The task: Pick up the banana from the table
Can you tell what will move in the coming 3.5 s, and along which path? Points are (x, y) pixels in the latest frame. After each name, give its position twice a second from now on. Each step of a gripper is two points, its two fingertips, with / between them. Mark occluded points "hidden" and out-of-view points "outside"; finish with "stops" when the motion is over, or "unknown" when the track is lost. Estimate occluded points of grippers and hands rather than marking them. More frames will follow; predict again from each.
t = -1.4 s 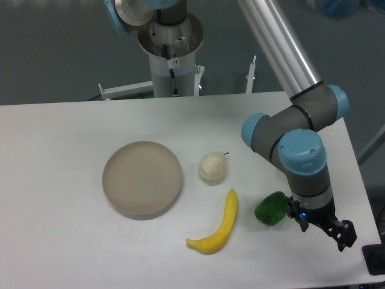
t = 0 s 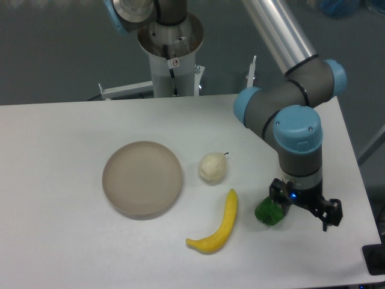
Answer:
yellow banana: (220, 229) (220, 229) (220, 229) (220, 229) (220, 229) (220, 229) (222, 228) (244, 217)
gripper: (325, 227)/(288, 213) (281, 213)/(245, 202) (260, 229)/(227, 217) (244, 229)/(213, 217) (243, 232)/(213, 220) (236, 231)/(219, 224) (235, 230)/(222, 225) (249, 226)/(237, 221)

